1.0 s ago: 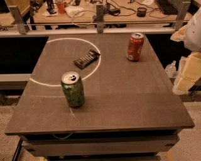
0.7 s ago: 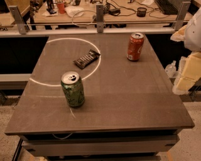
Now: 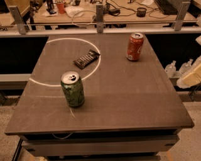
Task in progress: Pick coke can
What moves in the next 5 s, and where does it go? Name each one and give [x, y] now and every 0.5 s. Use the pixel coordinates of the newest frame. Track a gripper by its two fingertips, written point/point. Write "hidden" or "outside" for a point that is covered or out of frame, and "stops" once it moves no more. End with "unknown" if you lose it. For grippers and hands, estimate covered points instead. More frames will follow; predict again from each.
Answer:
white robot gripper with yellow fingers: [179, 84]/[197, 40] [176, 77]/[198, 40] [174, 70]/[200, 41] [169, 64]/[197, 41] [161, 60]/[187, 39] [154, 57]/[178, 38] [152, 56]/[174, 38] [150, 56]/[170, 37] [147, 55]/[166, 38] [141, 57]/[158, 40] [135, 58]/[150, 42]

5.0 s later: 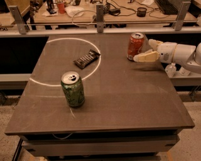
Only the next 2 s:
white robot gripper with yellow fingers: [135, 58]/[150, 42] [131, 58]/[145, 41] [128, 57]/[142, 40] [127, 54]/[138, 42] [127, 50]/[134, 43]

